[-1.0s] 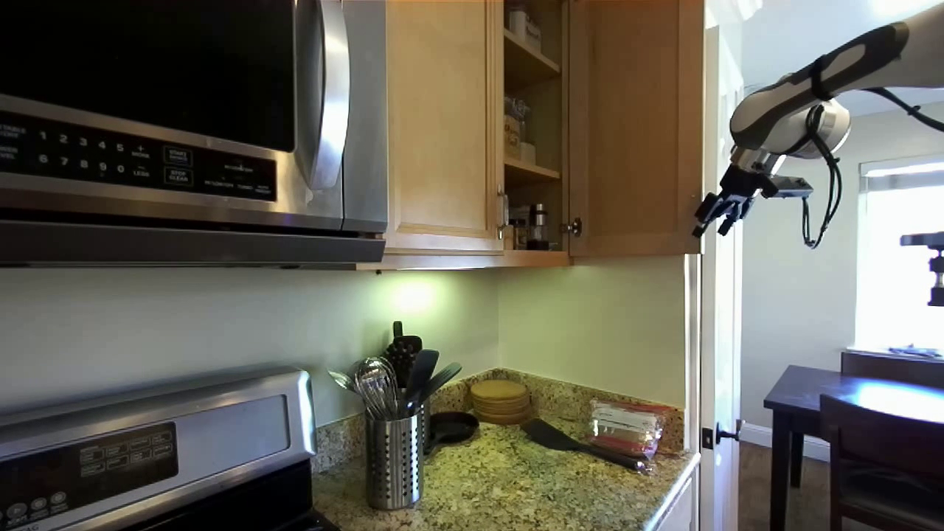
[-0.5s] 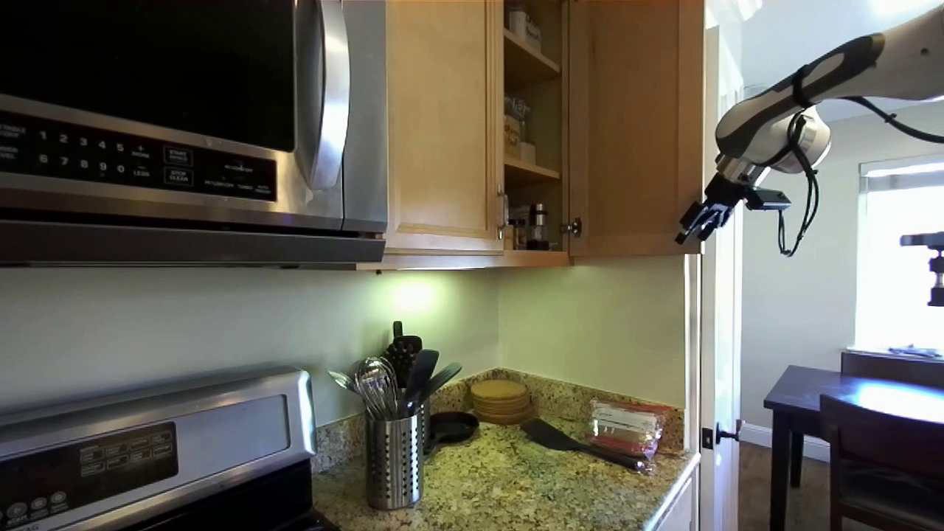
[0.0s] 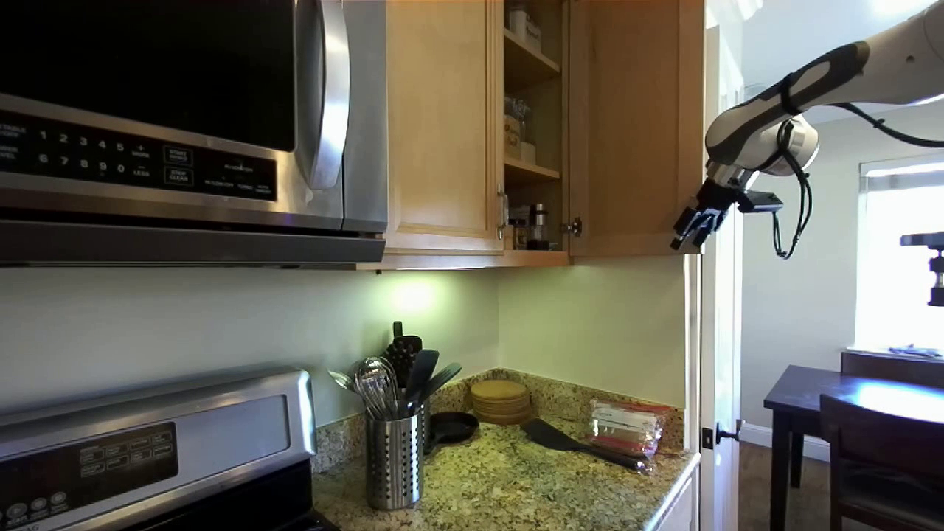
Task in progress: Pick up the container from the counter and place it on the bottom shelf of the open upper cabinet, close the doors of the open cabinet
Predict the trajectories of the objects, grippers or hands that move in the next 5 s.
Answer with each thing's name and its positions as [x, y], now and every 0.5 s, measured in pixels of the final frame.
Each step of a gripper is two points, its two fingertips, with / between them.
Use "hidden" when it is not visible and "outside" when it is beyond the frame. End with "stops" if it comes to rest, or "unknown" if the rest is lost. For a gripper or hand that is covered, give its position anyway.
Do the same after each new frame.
wooden cabinet door: [637, 127] [637, 127] [637, 127] [637, 127] [637, 127] [637, 127] [635, 127] [627, 127] [599, 127] [571, 127] [559, 127]
gripper: [697, 244]/[676, 248] [712, 236]/[687, 239] [716, 236]/[692, 242] [732, 238]/[706, 244] [720, 244]/[696, 248] [701, 248]/[679, 250] [697, 246]/[676, 249] [662, 241]/[648, 245] [586, 232]/[577, 235] [589, 252]/[581, 257] [585, 248]/[577, 250]

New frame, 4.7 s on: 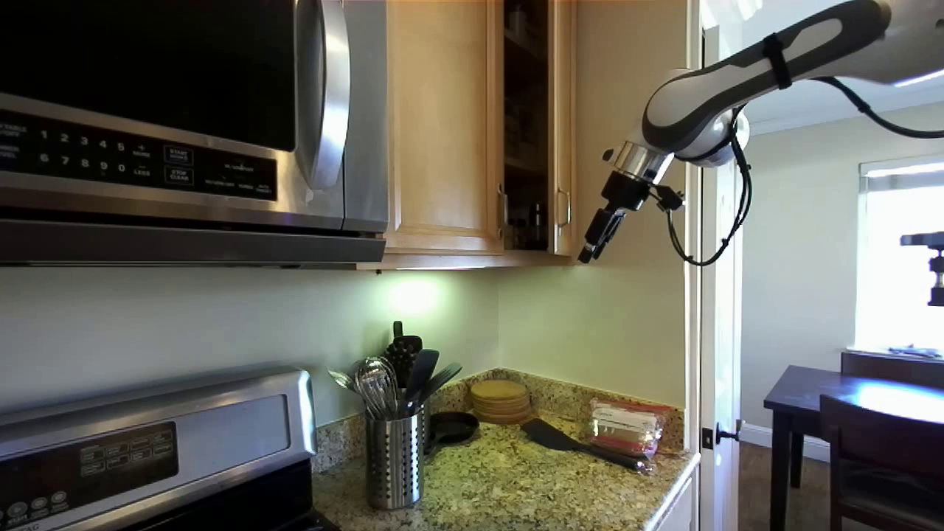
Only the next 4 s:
wooden cabinet door: [562, 127] [557, 127] [552, 127] [548, 127] [544, 127] stops
gripper: [593, 256]/[584, 260] [580, 243]/[574, 244] [575, 251]/[574, 251] [563, 244]/[560, 244] [545, 231]/[543, 230] [535, 225]/[533, 225] [531, 232]/[529, 232] [532, 246]/[527, 245] [558, 274]/[543, 275]

